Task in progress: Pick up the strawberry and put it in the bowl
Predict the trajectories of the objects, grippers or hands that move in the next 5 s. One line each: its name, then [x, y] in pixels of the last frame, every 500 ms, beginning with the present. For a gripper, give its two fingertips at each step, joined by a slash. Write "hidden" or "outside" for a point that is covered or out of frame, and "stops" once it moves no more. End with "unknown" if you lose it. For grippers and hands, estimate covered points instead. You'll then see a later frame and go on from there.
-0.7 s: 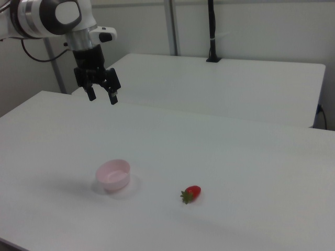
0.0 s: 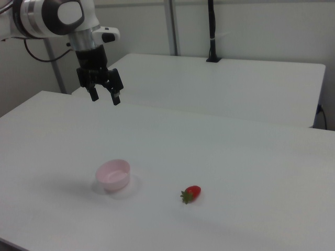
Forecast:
red strawberry: [191, 194] [191, 194] [191, 194] [191, 194] [191, 194] [190, 194] [180, 189] [146, 174] [117, 163] [116, 168] [115, 173]
gripper: [117, 104]/[97, 101] [126, 107]/[107, 102] [152, 119]/[134, 112] [180, 160]/[162, 148] [194, 194]/[177, 181] [196, 201]/[183, 192] [198, 196]/[189, 190] [174, 171]/[164, 167] [120, 167]/[110, 164] [120, 166]/[102, 161] [114, 127]/[94, 123]

